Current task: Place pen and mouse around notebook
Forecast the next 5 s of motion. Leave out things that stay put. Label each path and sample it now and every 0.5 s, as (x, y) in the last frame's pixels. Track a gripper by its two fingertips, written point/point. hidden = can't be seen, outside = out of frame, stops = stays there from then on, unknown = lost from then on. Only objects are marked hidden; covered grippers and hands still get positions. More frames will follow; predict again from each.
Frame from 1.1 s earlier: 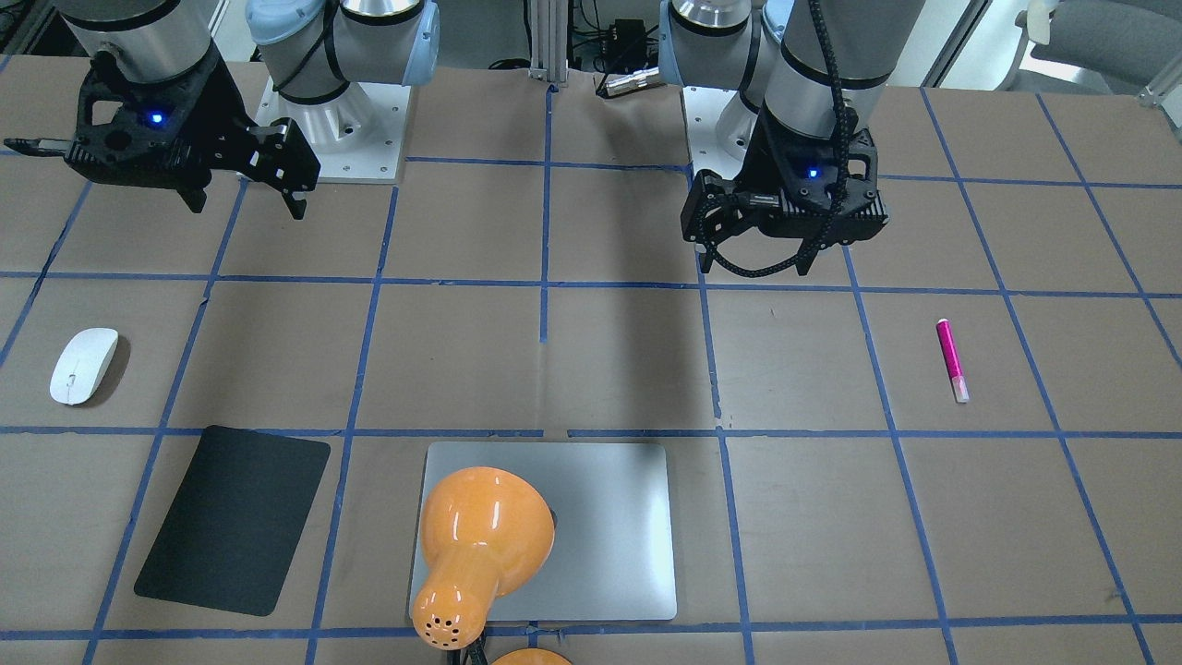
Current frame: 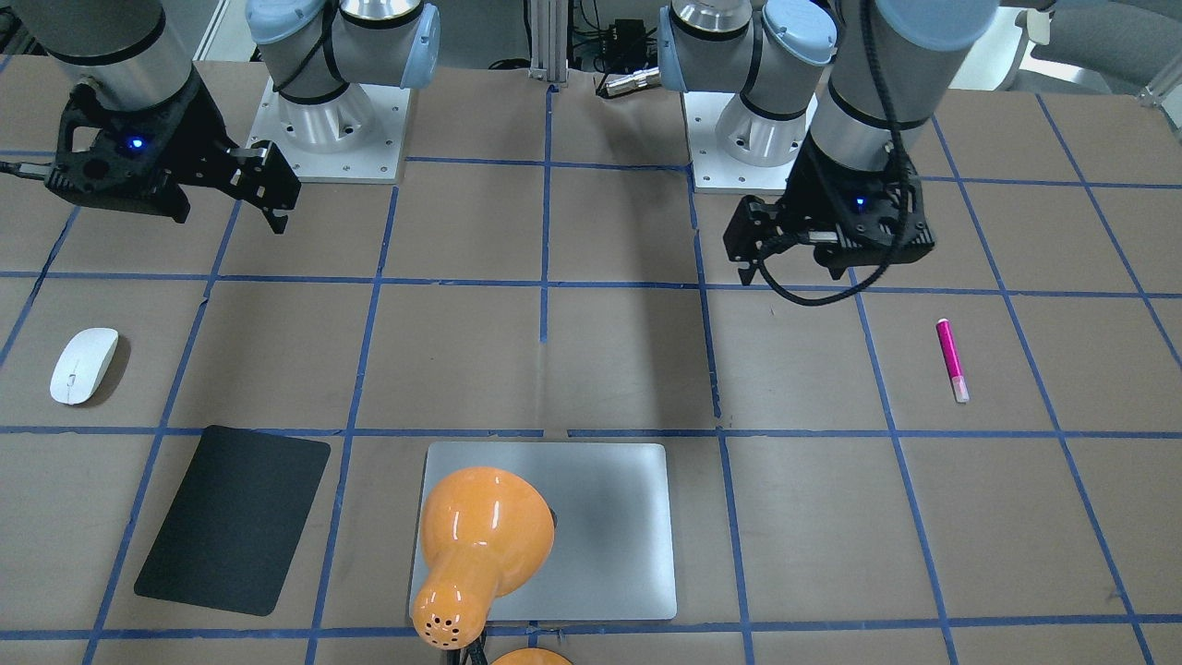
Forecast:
pink pen: (951, 360) (951, 360) (951, 360) (951, 360) (951, 360) (935, 361) (899, 363) (862, 365) (742, 363) (644, 365) (571, 369)
white computer mouse: (83, 366) (83, 366) (83, 366) (83, 366) (83, 366) (83, 366) (83, 366) (83, 366) (86, 366) (74, 368) (54, 372)
robot's left gripper: (826, 274)/(745, 279) (912, 309)/(850, 327) (957, 335)/(905, 352) (988, 344)/(932, 343) (974, 363)/(937, 361) (961, 363)/(948, 363) (957, 362)/(948, 363) (884, 366)/(876, 370) (748, 365)/(741, 372) (601, 364)/(597, 374) (558, 360)/(555, 371)
robot's right gripper: (278, 228)/(188, 218) (158, 256)/(73, 245) (85, 326)/(8, 315) (81, 361)/(14, 349) (102, 370)/(39, 359) (116, 371)/(54, 361) (118, 372)/(58, 363) (120, 372)/(65, 364) (115, 372)/(71, 365) (109, 370)/(68, 364) (84, 375)/(41, 368)

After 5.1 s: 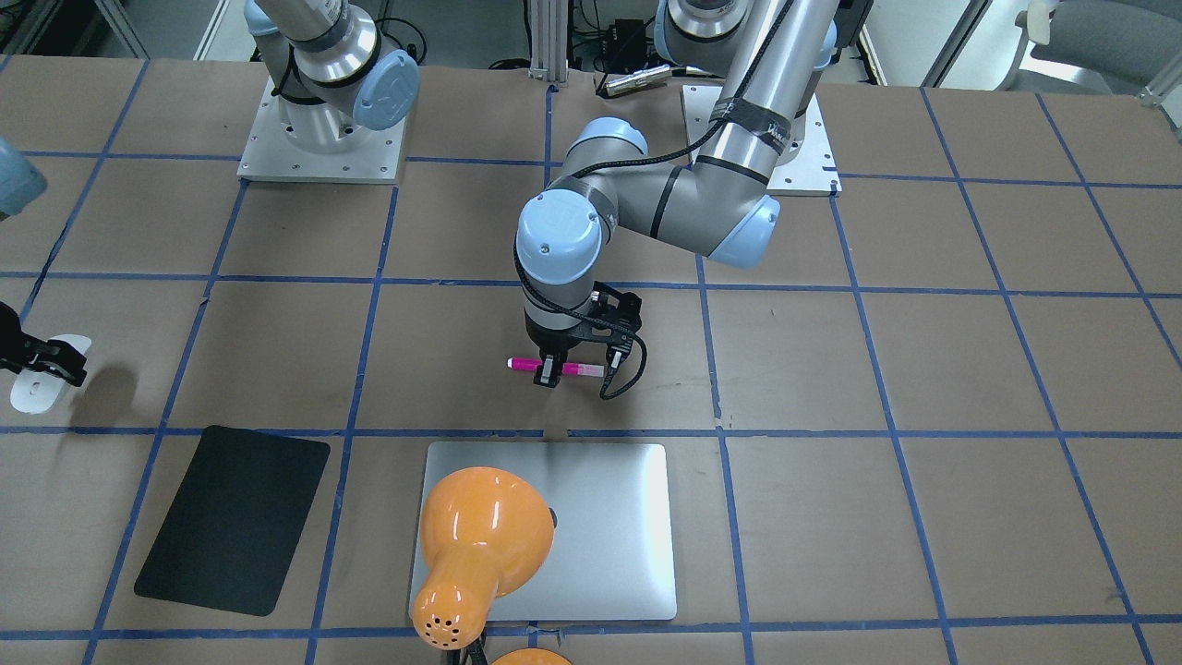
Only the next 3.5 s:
white computer mouse: (50, 373) (112, 439) (169, 499) (196, 516) (217, 529) stops
robot's left gripper: (558, 358)/(555, 372) (580, 330)/(546, 371) (677, 277)/(600, 292) (777, 248)/(689, 249) (802, 247)/(714, 246) (798, 247)/(710, 244) stops
robot's right gripper: (81, 381)/(36, 374) (125, 436)/(76, 428) (202, 506)/(152, 498) (237, 531)/(189, 524) (248, 531)/(199, 524) (262, 516)/(185, 508) (257, 367)/(168, 360) (294, 244)/(201, 241)

